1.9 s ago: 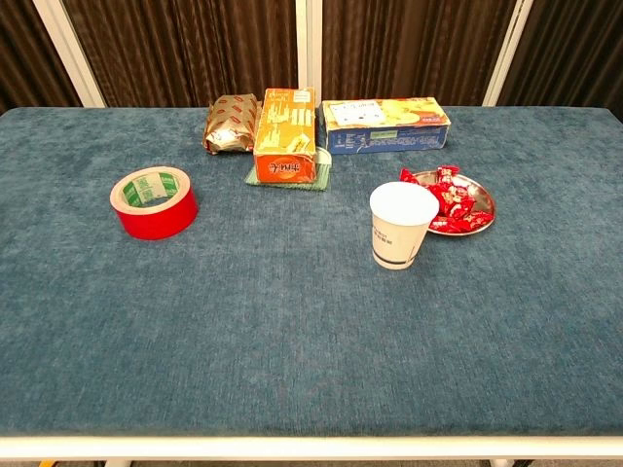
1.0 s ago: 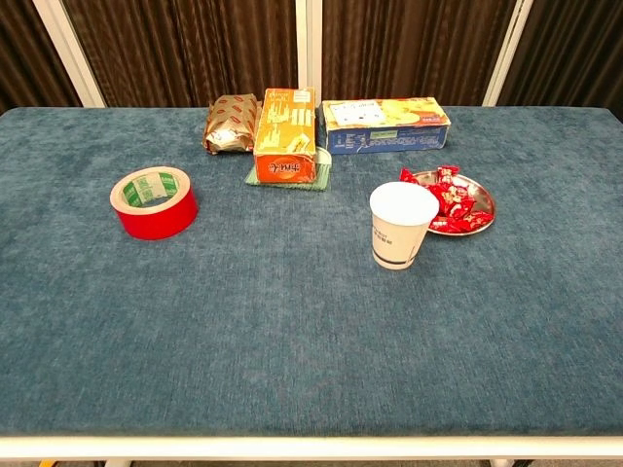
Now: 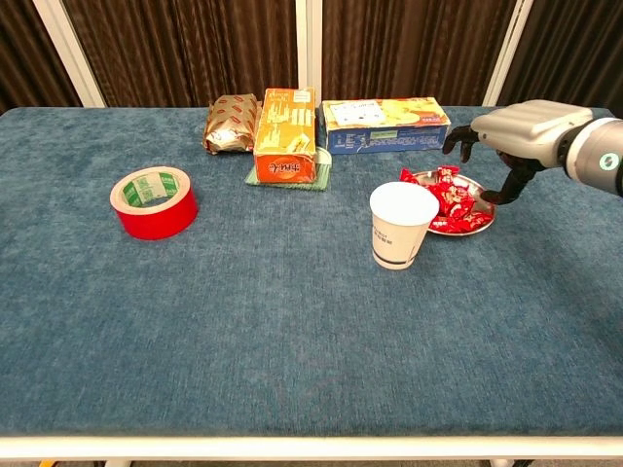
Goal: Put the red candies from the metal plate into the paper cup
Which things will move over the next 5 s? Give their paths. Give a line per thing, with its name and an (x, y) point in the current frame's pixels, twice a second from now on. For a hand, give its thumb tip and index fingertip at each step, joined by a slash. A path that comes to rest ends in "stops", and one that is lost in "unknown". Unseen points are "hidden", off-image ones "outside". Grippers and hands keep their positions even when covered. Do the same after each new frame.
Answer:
red wrapped candy: (444, 197) (444, 197) (445, 198) (449, 202) (453, 197) (455, 188) (450, 151) (427, 163) hidden hidden hidden
right robot hand: (483, 196)/(445, 152) (468, 209)/(431, 167) (461, 216)/(428, 182) (464, 218)/(436, 193) (458, 210)/(441, 191) (460, 198)/(446, 182) (454, 162)/(441, 150) (433, 176)/(419, 163) (426, 180)/(407, 162) (459, 186)/(435, 162) (490, 204)/(461, 175)

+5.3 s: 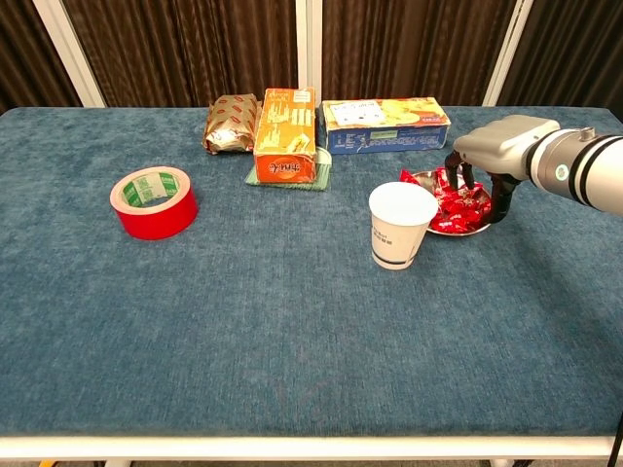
red wrapped candy: (458, 207) (456, 209) (453, 208) (450, 208) (450, 199) (444, 179) (428, 147) (403, 174) (399, 202) (404, 217) (405, 218)
red wrapped candy: (443, 179) (433, 179) (430, 180) (430, 180) (431, 180) (434, 180) stops
right robot hand: (486, 219)/(455, 189) (473, 226)/(448, 199) (465, 224)/(440, 202) (458, 218)/(443, 201) (453, 210)/(441, 195) (448, 190)/(436, 175) (430, 161)/(417, 144) (405, 189)/(391, 172) (406, 206)/(391, 189) (417, 190)/(402, 171) (444, 169)/(423, 147)

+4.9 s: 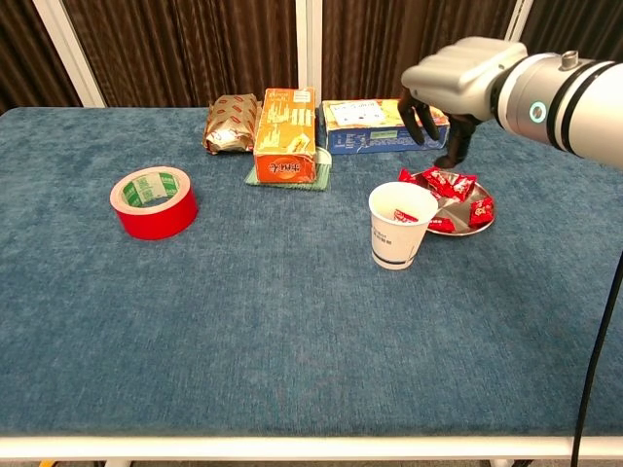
red wrapped candy: (412, 182) (412, 182) (414, 183) (424, 187) (433, 191) (434, 192) (437, 194) (438, 195) stops
red wrapped candy: (438, 181) (437, 181) (436, 181) (438, 181) (443, 182) (445, 183) (450, 188) (451, 189) (454, 195) stops
red wrapped candy: (460, 187) (460, 187) (460, 187) (461, 187) (462, 188) (462, 189) (471, 193) (474, 194) (481, 198) stops
right robot hand: (438, 162)/(421, 143) (442, 187)/(412, 163) (436, 203)/(400, 178) (442, 210)/(409, 183) (450, 211)/(418, 183) (452, 210)/(420, 181) (460, 212)/(426, 181) (454, 214)/(420, 185) (454, 212)/(426, 186) (449, 214)/(428, 192) (446, 210)/(429, 189)

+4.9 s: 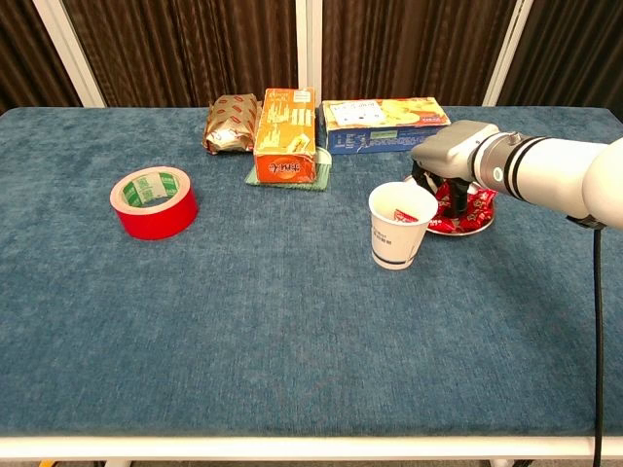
red wrapped candy: (442, 197) (441, 184) (443, 139) (417, 161) (400, 184) (410, 192) (410, 204) stops
right robot hand: (446, 213)/(428, 192) (447, 197)/(432, 180) (447, 159)/(431, 140) (422, 181)/(402, 161) (404, 201)/(384, 184) (404, 200)/(384, 182) (388, 188)/(368, 168) (451, 169)/(425, 146) (464, 165)/(441, 141) (479, 185)/(455, 163) (472, 194)/(449, 175)

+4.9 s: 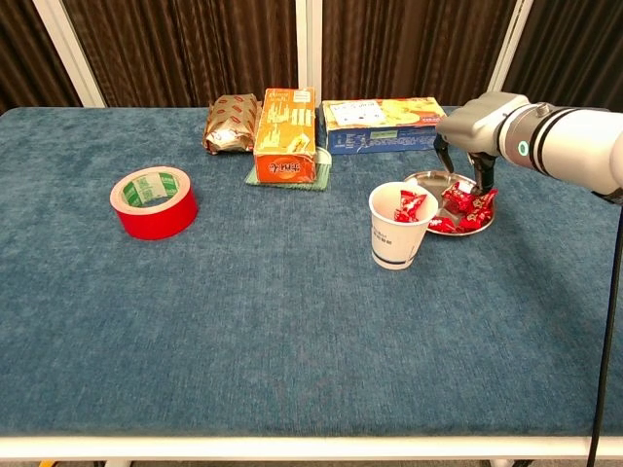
red wrapped candy: (457, 196) (456, 197) (454, 197) (452, 195) (448, 185) (432, 162) (407, 182) (392, 204) (389, 208) stops
right robot hand: (473, 192)/(451, 172) (467, 204)/(445, 184) (467, 208)/(444, 186) (464, 208)/(444, 186) (458, 198)/(439, 175) (442, 176)/(422, 152) (420, 197)/(397, 173) (417, 201)/(388, 174) (443, 189)/(417, 163) (442, 201)/(420, 178) (436, 206)/(410, 181)

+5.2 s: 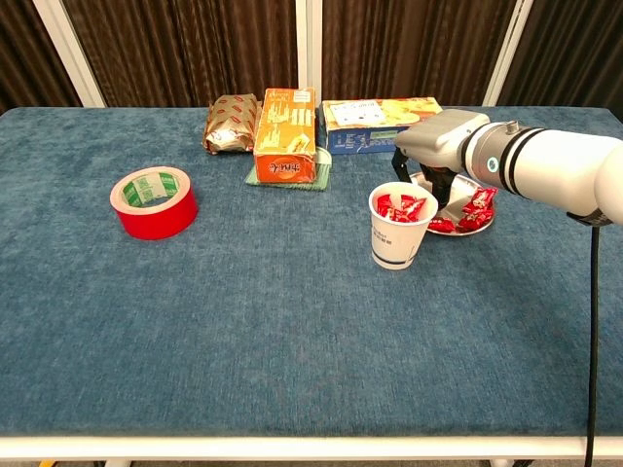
red wrapped candy: hidden hidden hidden (448, 208) (449, 208) (448, 208) (446, 200) (437, 174) (420, 160) (402, 214) (400, 214)
right robot hand: (433, 208)/(406, 183) (434, 215)/(407, 188) (447, 214)/(428, 194) (457, 213)/(441, 196) (459, 215)/(441, 196) (457, 216)/(444, 200) (452, 208)/(443, 193) (442, 182)/(431, 167) (427, 169)/(411, 151) (422, 201)/(399, 177) (438, 181)/(414, 153)

